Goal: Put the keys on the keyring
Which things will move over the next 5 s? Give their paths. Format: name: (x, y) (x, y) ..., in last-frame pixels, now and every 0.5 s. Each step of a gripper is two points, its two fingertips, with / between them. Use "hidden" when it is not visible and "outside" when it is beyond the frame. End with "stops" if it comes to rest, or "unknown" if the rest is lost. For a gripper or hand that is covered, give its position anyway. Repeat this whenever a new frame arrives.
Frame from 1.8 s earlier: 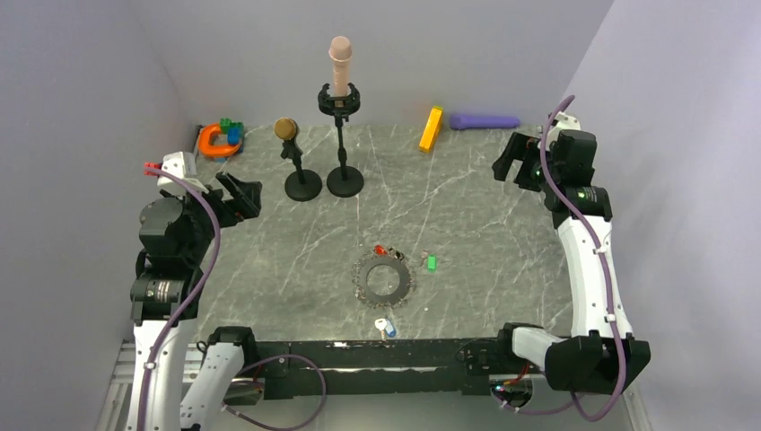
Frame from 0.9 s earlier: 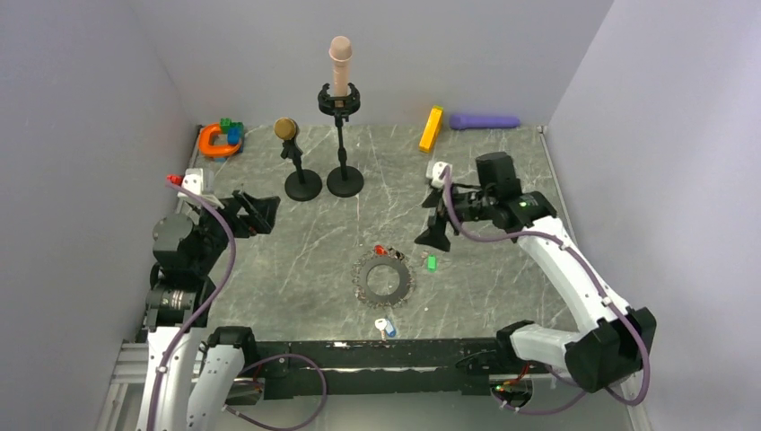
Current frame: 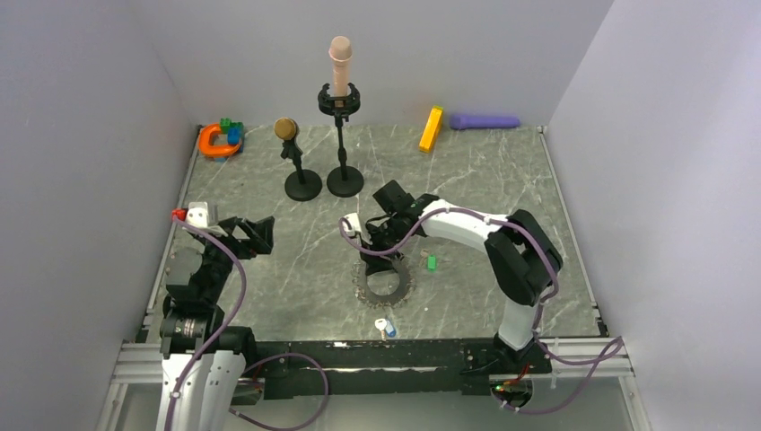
large metal keyring disc: (383, 279) (383, 279) (383, 279) (381, 277) (369, 264) (358, 239) (374, 229) (368, 229) (363, 239) (375, 236) (371, 240)
robot's left gripper: (236, 218)/(270, 217) (234, 221)/(269, 219) (235, 222)/(270, 220) (237, 222)/(271, 221) (266, 222)/(295, 230) (320, 205)/(334, 227) (345, 198)/(356, 222) (359, 202)/(364, 216) (365, 208)/(367, 216) (367, 210)/(368, 212) (367, 214)/(367, 216)
robot's right gripper: (366, 274)/(362, 257) (356, 271)/(355, 263) (354, 275)/(353, 271) (353, 273)/(353, 273) (355, 244)/(355, 244) (366, 210)/(366, 210) stops

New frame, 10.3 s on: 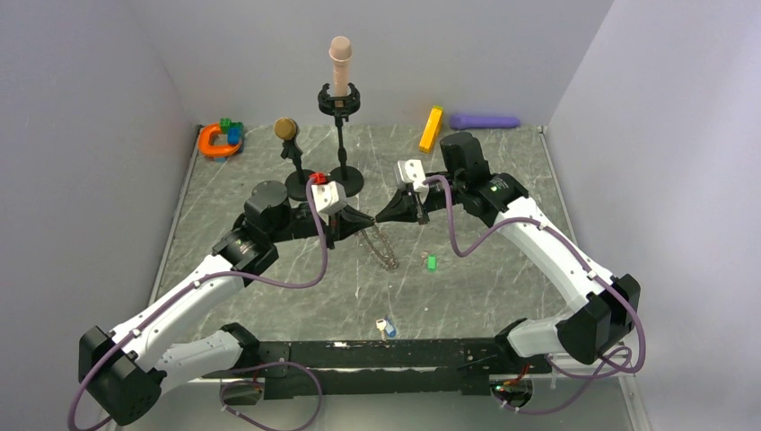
large metal keyring disc: (379, 245) (374, 249) (372, 254) (366, 261) (365, 260) (368, 260) (363, 261) (358, 262) stops
robot's left gripper: (373, 221)/(373, 221) (367, 224)/(367, 224) (364, 231)/(364, 231) (361, 233)/(361, 233) (361, 234)/(361, 234) (362, 234)/(362, 234) (355, 236)/(355, 236) (349, 240)/(349, 240) stops
robot's right gripper: (376, 219)/(376, 219) (376, 226)/(372, 206) (390, 215)/(387, 191) (390, 228)/(384, 203) (390, 233)/(383, 208) (389, 232)/(384, 203) (413, 236)/(421, 214) (429, 255)/(440, 247) (429, 257)/(440, 253) (428, 251)/(434, 250) (429, 252)/(430, 252)

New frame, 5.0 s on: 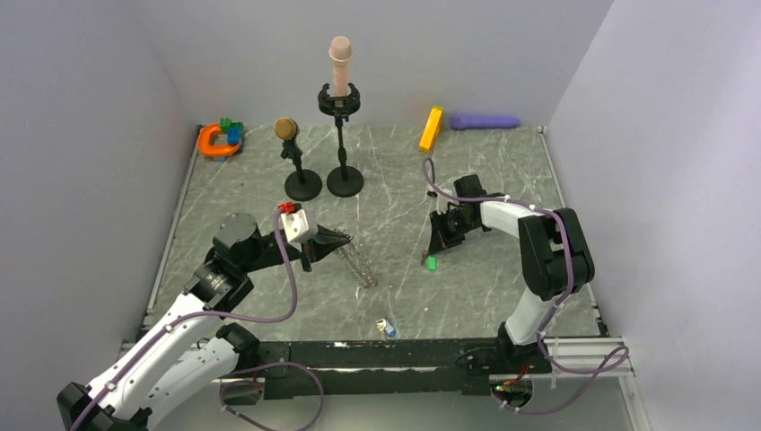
key with green tag: (429, 261) (425, 230) (426, 230) (435, 266) (434, 274) (435, 274) stops
robot's left gripper: (349, 238)/(349, 238) (352, 234)/(352, 234) (356, 216)/(356, 216) (351, 221)/(351, 221) (347, 226)/(347, 226) (344, 227)/(344, 227) stops
robot's right gripper: (429, 252)/(430, 252) (429, 224)/(429, 224) (432, 207)/(432, 207) (437, 262)/(437, 262) (434, 273)/(433, 271) (439, 262)/(439, 254) (439, 275)/(434, 264) (436, 277)/(432, 270) (436, 276)/(432, 270) (440, 273)/(436, 267) (443, 269)/(438, 261)

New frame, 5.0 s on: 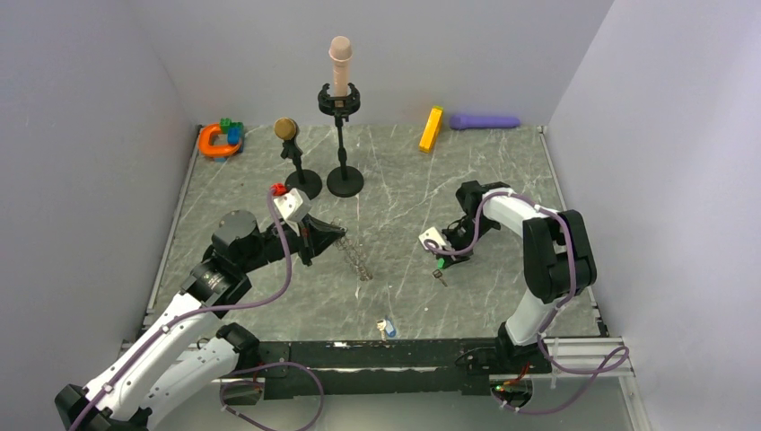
large metal keyring disc: (354, 256) (355, 255) (354, 256) (352, 258) (351, 258) (352, 258) (353, 257) (357, 245) (355, 236) (350, 237) (349, 237)
key with green tag: (440, 271) (440, 271) (440, 272) (440, 273) (440, 273) (441, 272) (439, 265) (428, 227) (418, 212) (408, 218) (398, 225)
robot's left gripper: (344, 231)/(344, 231) (343, 231)/(343, 231) (344, 231)/(344, 231) (344, 232)/(344, 232) (344, 232)/(344, 232) (344, 231)/(344, 231) (344, 231)/(344, 231) (347, 223)/(347, 223) (345, 208)/(345, 208) stops
robot's right gripper: (444, 269)/(438, 261) (444, 272)/(440, 266) (442, 273)/(439, 269) (442, 274)/(439, 271) (443, 274)/(440, 270) (443, 273)/(441, 270) (441, 267)/(441, 267) (428, 216)/(428, 216) (417, 202)/(417, 202) (409, 212)/(409, 212) (402, 218)/(402, 218)

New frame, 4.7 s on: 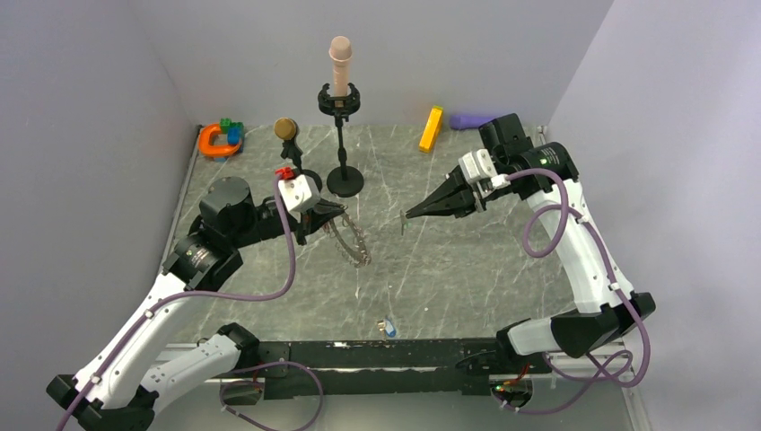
large metal keyring disc: (348, 238) (350, 237) (347, 239) (349, 238) (346, 242) (340, 246) (346, 245) (346, 250) (346, 264) (353, 280) (356, 283)
key with green tag: (403, 223) (394, 226) (387, 233) (378, 232) (379, 238) (377, 240) (372, 235) (363, 225) (369, 241) (367, 251) (365, 255)
robot's left gripper: (344, 209)/(344, 209) (343, 208)/(343, 208) (340, 212)/(340, 212) (338, 214)/(338, 214) (337, 216)/(337, 216) (336, 218)/(336, 218) (335, 218)/(335, 218) (338, 222)/(338, 222) (342, 242)/(342, 242) (352, 258)/(352, 258) (350, 257)/(350, 257)
robot's right gripper: (407, 215)/(407, 215) (397, 219)/(397, 219) (390, 239)/(390, 239) (382, 229)/(382, 229) (381, 231)/(381, 231) (380, 232)/(380, 232) (377, 229)/(377, 229) (365, 212)/(365, 212) (370, 234)/(370, 234) (367, 243)/(367, 243) (368, 245)/(368, 245)

